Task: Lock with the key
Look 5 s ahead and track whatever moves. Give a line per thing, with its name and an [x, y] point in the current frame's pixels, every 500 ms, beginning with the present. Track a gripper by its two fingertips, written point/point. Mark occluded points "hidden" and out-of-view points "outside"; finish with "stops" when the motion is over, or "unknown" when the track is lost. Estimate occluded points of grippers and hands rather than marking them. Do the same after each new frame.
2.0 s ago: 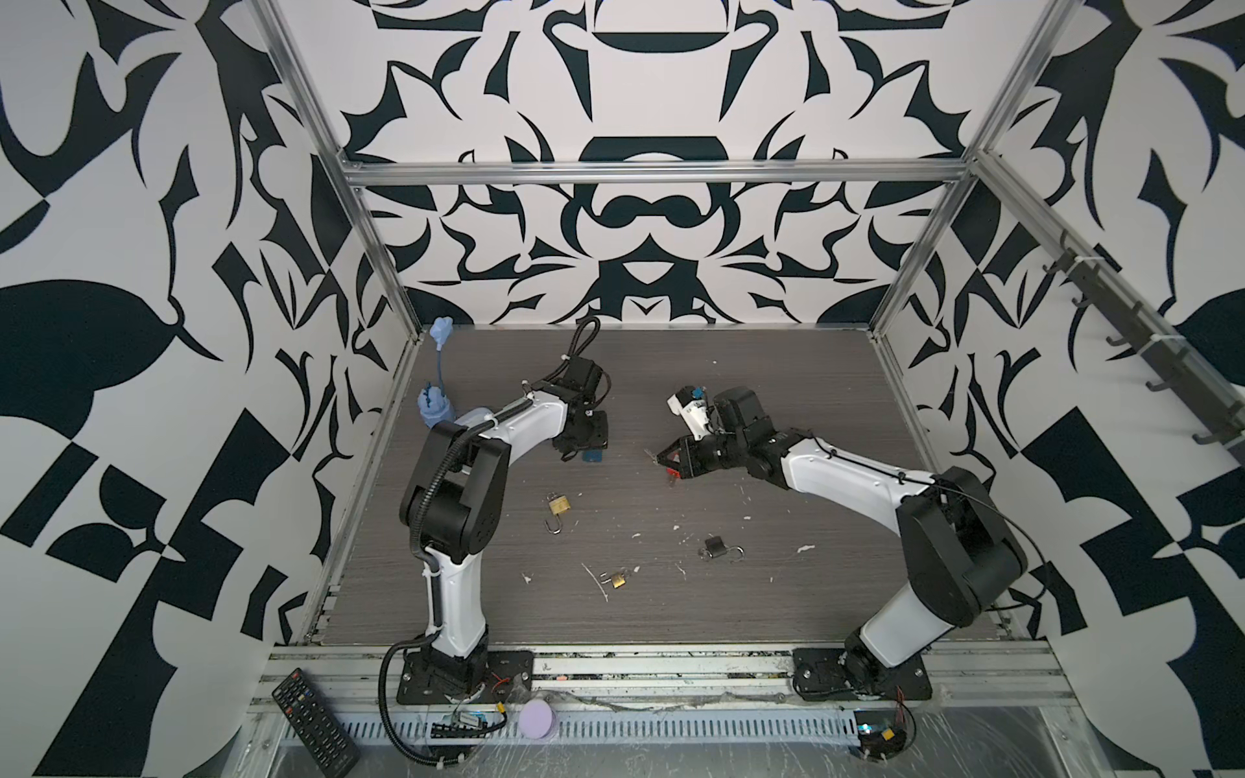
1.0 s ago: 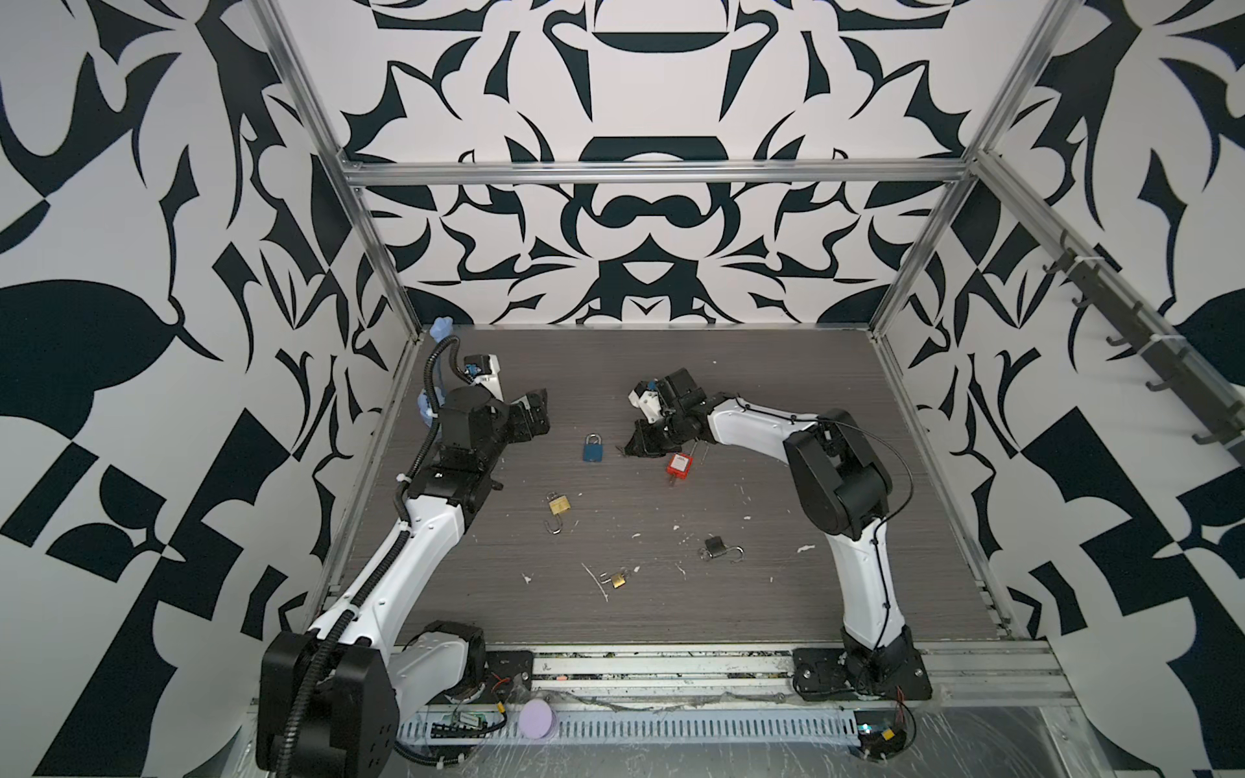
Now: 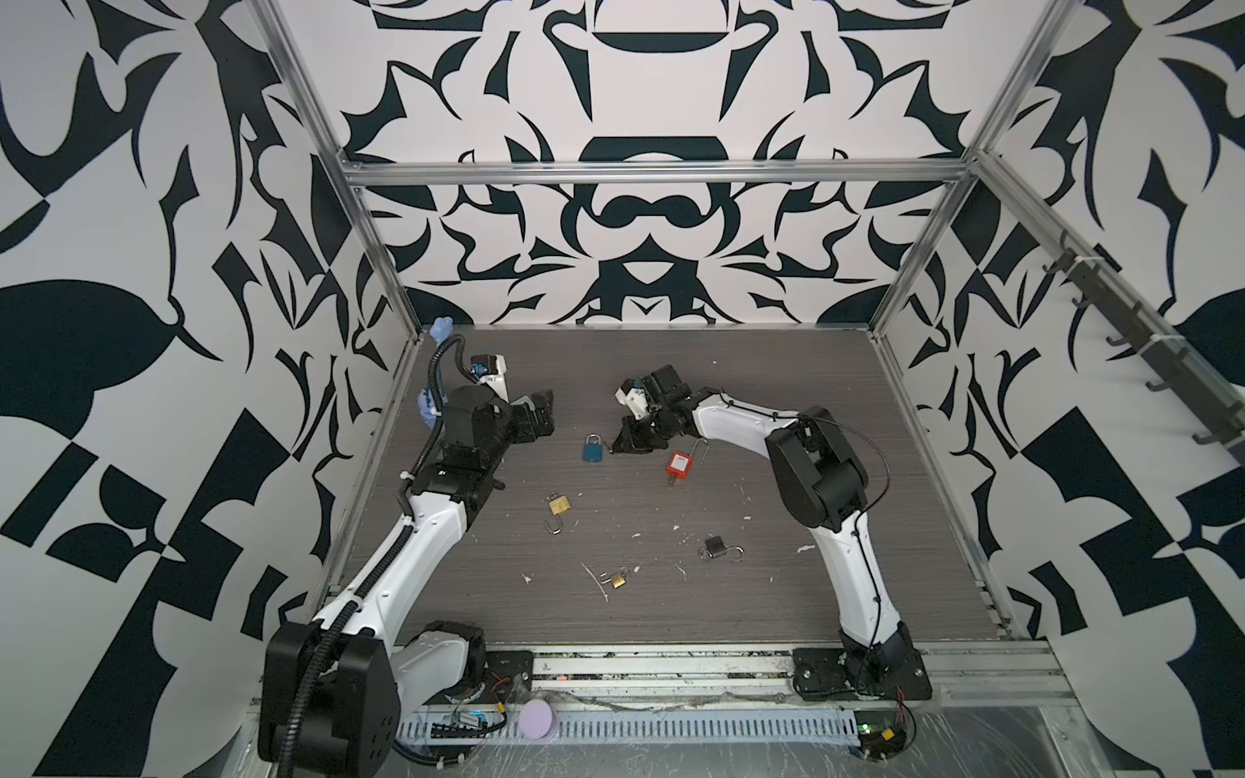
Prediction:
robot's left gripper: [501, 399]/[549, 394] [501, 398]/[549, 394] [494, 398]/[543, 390] [541, 403]/[588, 407] [615, 455]/[662, 466] [643, 465]/[687, 474] [649, 466]/[688, 476] [661, 462]/[689, 470] [666, 463]/[684, 468] [662, 446]/[678, 459] [661, 451]/[668, 471]
robot's right gripper: [613, 448]/[613, 448] [607, 452]/[612, 452] [614, 430]/[630, 427] [682, 426]/[725, 414] [737, 486]/[784, 485] [733, 520]/[775, 513] [715, 525]/[755, 509] [714, 525]/[753, 508] [715, 523]/[754, 507] [737, 432]/[781, 435] [725, 427]/[748, 450]

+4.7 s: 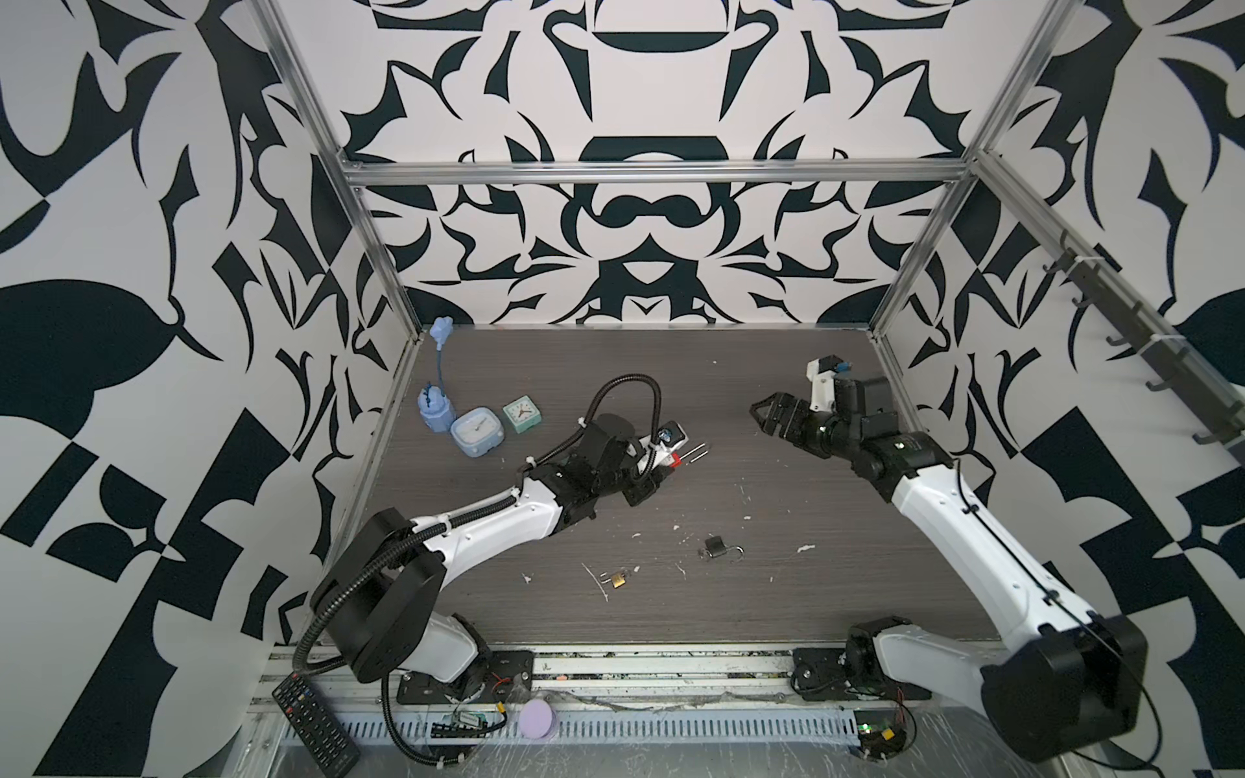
red padlock: [681, 459] [681, 465] [681, 465] [681, 465] [683, 464] [685, 463] [682, 462] [683, 459] [686, 456] [687, 445] [680, 404]
robot's left gripper: [659, 451]/[670, 468] [664, 449]/[668, 469] [665, 448]/[669, 469] [668, 451]/[671, 472] [668, 457]/[674, 477] [673, 454]/[679, 474] [669, 456]/[675, 475] [673, 452]/[681, 470] [674, 453]/[683, 471] [681, 444]/[691, 461] [674, 411]/[689, 420]
robot's right gripper: [751, 409]/[786, 426] [721, 439]/[740, 465] [705, 454]/[716, 471] [705, 459]/[707, 461] [702, 457]/[703, 458] [703, 454]/[704, 454] [691, 458]/[692, 458] [694, 450]/[695, 450] [693, 449]/[694, 449] [691, 441]/[700, 442] [709, 418]/[729, 415]

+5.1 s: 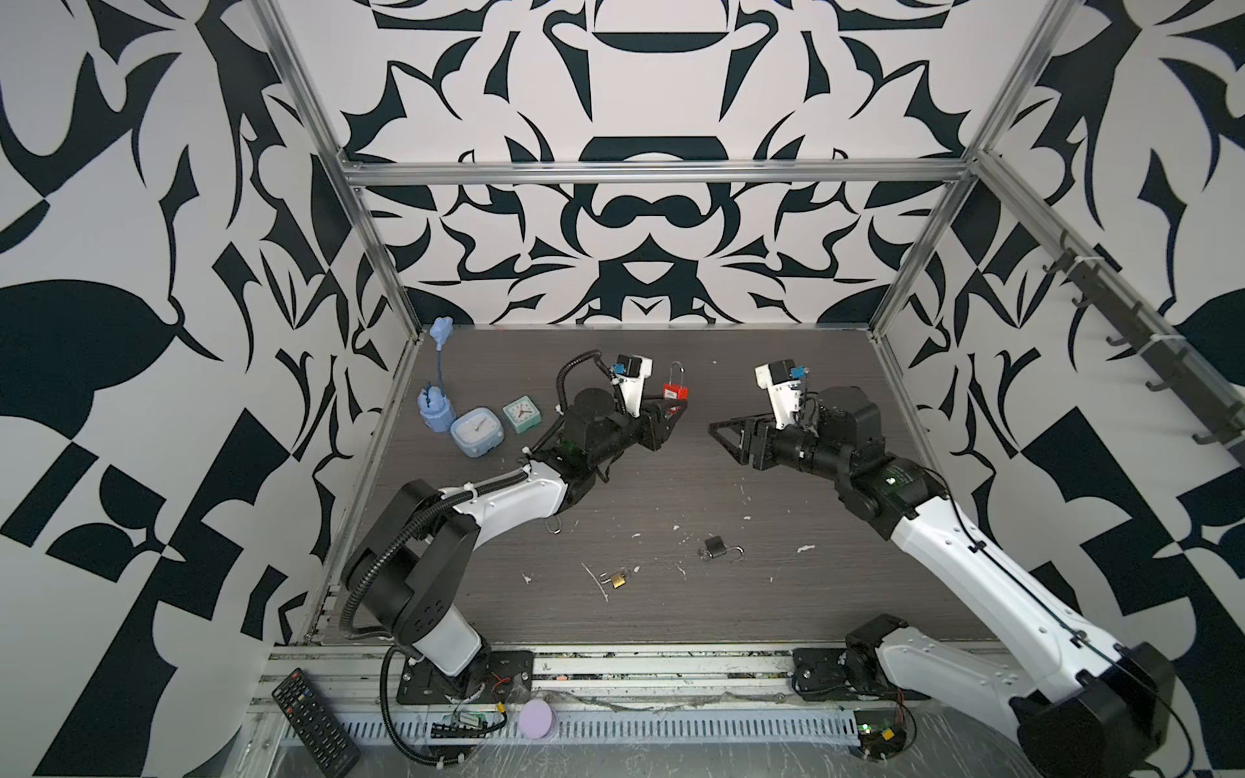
red padlock: [675, 387] [654, 354] [665, 356] [665, 358] [665, 359] [663, 359] [657, 359] [656, 362] [654, 370] [652, 382] [654, 391]
small metal key: hidden [659, 385] [667, 387] [667, 389] [666, 390] [663, 391] [657, 392] [656, 395] [655, 401] [654, 412] [653, 426]
robot's left gripper: [670, 396]/[684, 402] [653, 367]/[666, 366] [662, 369]/[673, 367] [662, 371]/[674, 369] [661, 374]/[673, 373] [661, 376]/[673, 374] [653, 375]/[667, 373] [651, 377]/[666, 375] [644, 382]/[662, 381] [640, 395]/[658, 392] [642, 408]/[660, 402]
robot's right gripper: [710, 427]/[730, 423] [691, 421]/[702, 423] [676, 411]/[681, 414] [658, 404]/[663, 403] [661, 404]/[668, 403] [661, 395]/[665, 395] [655, 399]/[658, 398] [652, 396]/[653, 396] [648, 403]/[649, 402] [651, 416]/[652, 415] [658, 432]/[659, 432]

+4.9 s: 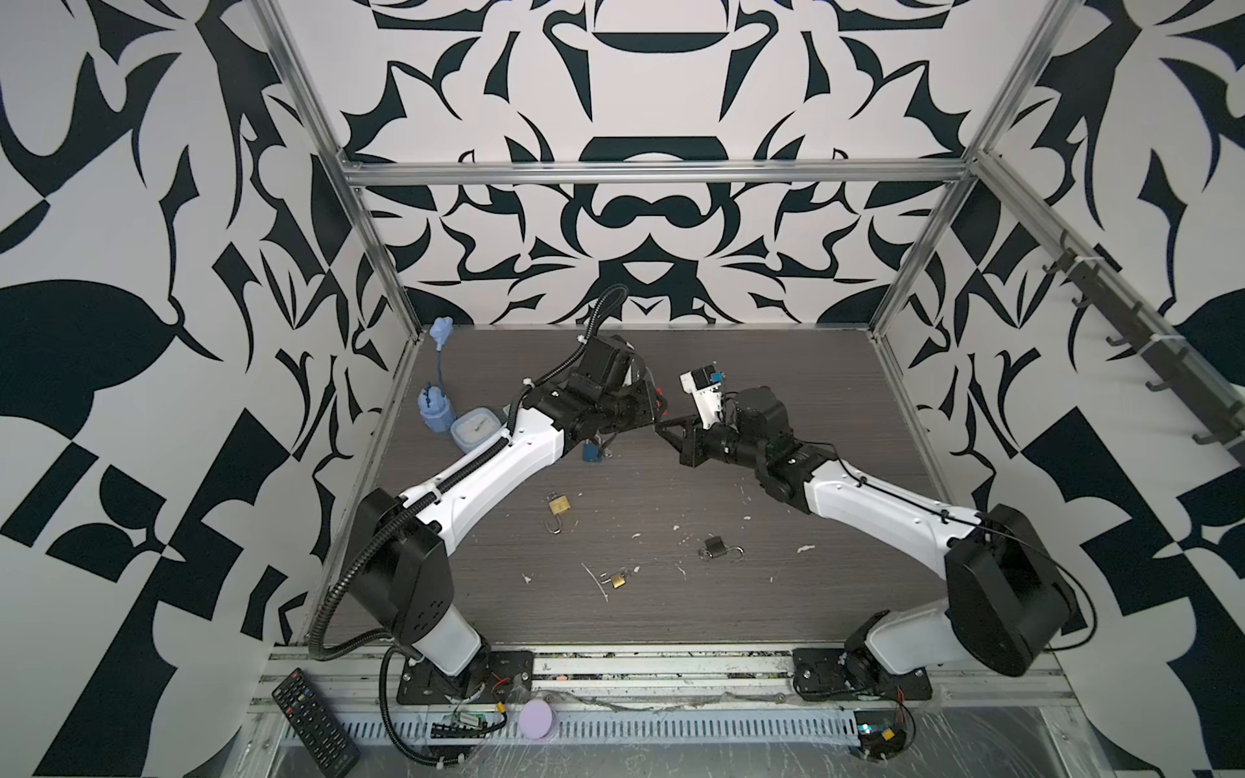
red padlock: [654, 391] hidden hidden hidden hidden hidden hidden [677, 473] [677, 473] [677, 473] hidden
small metal key: [654, 420] [650, 442] [646, 463] [695, 450] [733, 461] [746, 466] [742, 467] [740, 467] [737, 466] [696, 470] [664, 474]
robot's left gripper: [641, 405]/[659, 400] [626, 399]/[643, 391] [588, 367]/[605, 357] [650, 389]/[670, 390] [674, 453]/[693, 460] [662, 468]/[680, 467] [667, 479]/[684, 471] [667, 482]/[683, 474] [665, 474]/[689, 464] [596, 388]/[635, 380] [536, 422]/[576, 412]
robot's right gripper: [656, 429]/[657, 429] [656, 444]/[657, 444] [655, 473]/[656, 473] [719, 448]/[720, 448] [753, 470]/[754, 471] [744, 477]/[745, 478] [742, 475]/[743, 475] [741, 474]/[742, 475] [741, 474]/[741, 475] [699, 469]/[700, 469] [663, 477]/[664, 477]

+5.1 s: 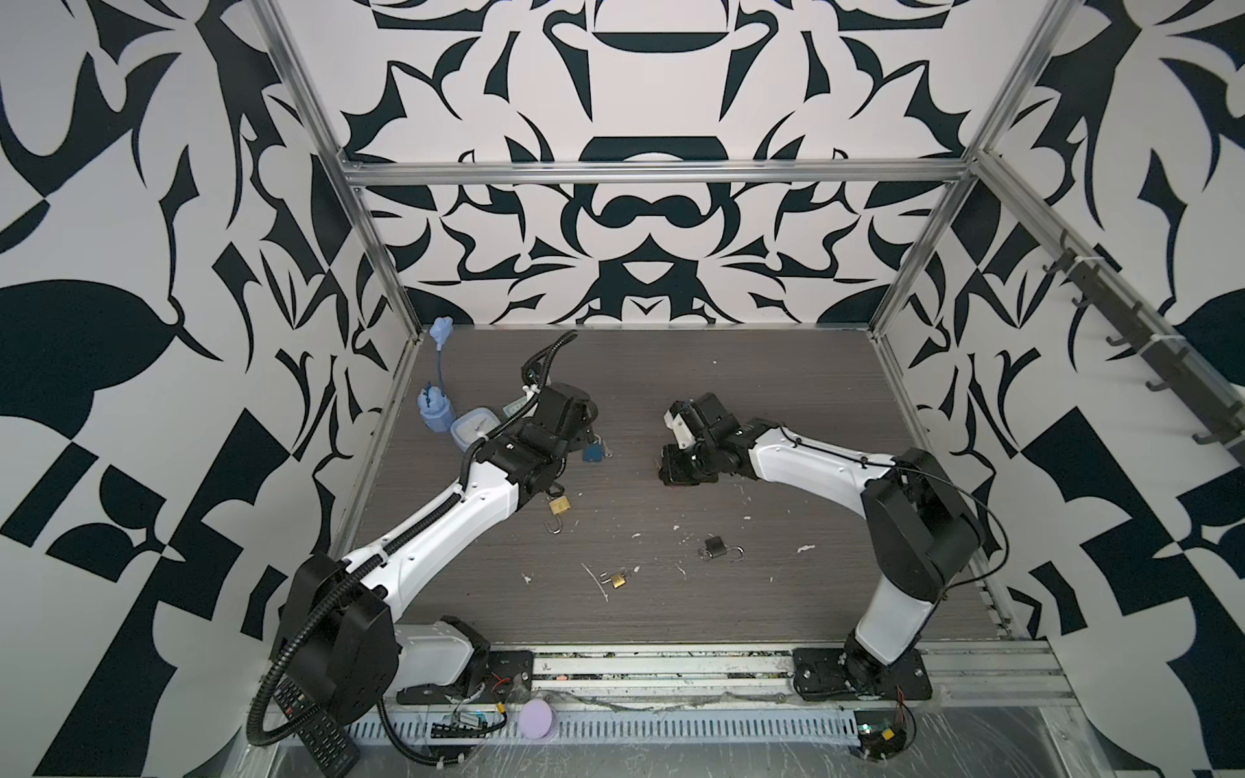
robot's left gripper: [537, 423]/[576, 412] [538, 425]/[578, 414] [538, 423]/[578, 412] [536, 426]/[577, 415] [519, 426]/[571, 412] [531, 433]/[582, 424] [538, 429]/[590, 421] [541, 430]/[592, 421] [540, 430]/[591, 422] [529, 439]/[580, 427] [532, 468]/[581, 449]
robot's right gripper: [661, 475]/[662, 475] [666, 479]/[667, 479] [666, 478]/[669, 478] [662, 477]/[673, 476] [664, 458]/[691, 451] [671, 468]/[696, 458] [677, 478]/[696, 469] [676, 478]/[691, 470] [675, 481]/[689, 472] [674, 469]/[699, 454] [668, 485]/[703, 465]

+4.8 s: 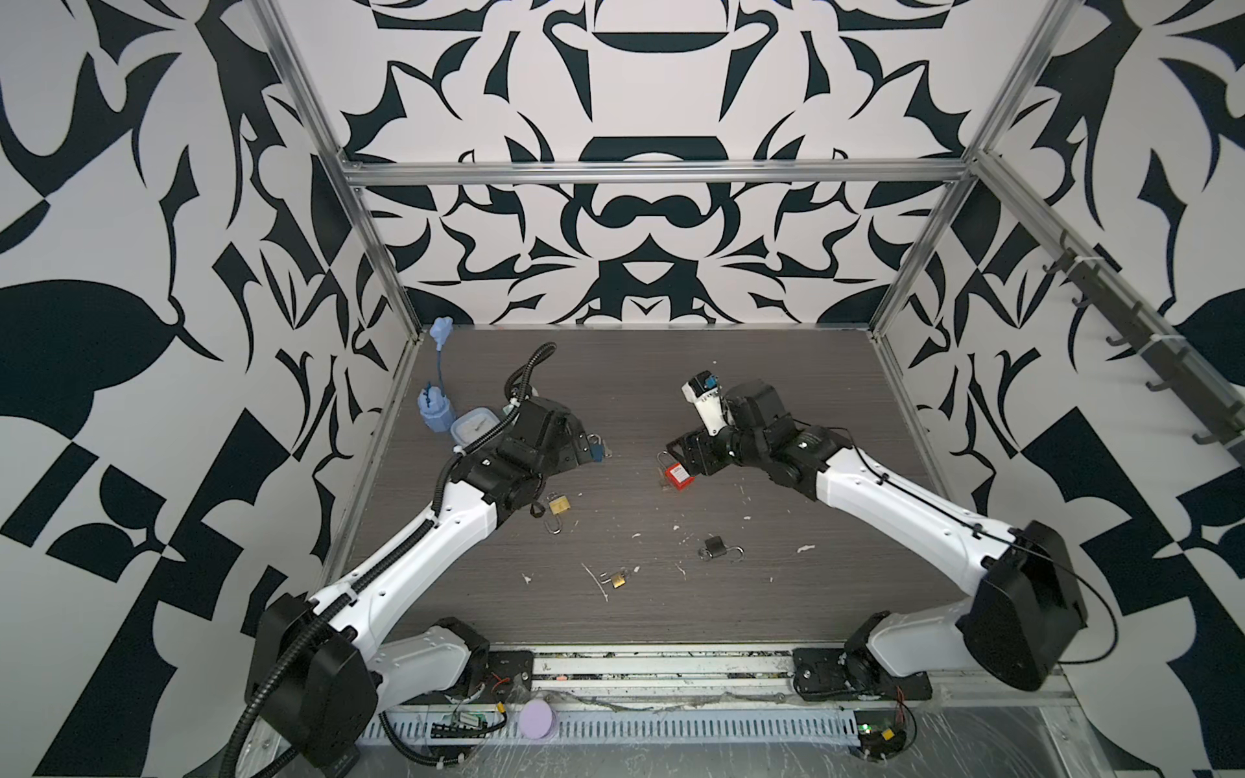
robot's left gripper: [529, 450]/[579, 435] [546, 493]/[597, 477] [540, 519]/[587, 500] [546, 512]/[591, 499] [557, 523]/[598, 510] [588, 519]/[627, 507] [600, 488]/[639, 479] [572, 511]/[609, 502] [582, 513]/[613, 503] [584, 511]/[606, 505] [582, 506]/[598, 502]
robot's right gripper: [669, 448]/[699, 433] [670, 513]/[704, 492] [653, 569]/[676, 527] [649, 573]/[670, 532] [645, 570]/[667, 529] [645, 564]/[667, 523] [654, 558]/[678, 516] [653, 554]/[679, 515] [654, 571]/[676, 531] stops

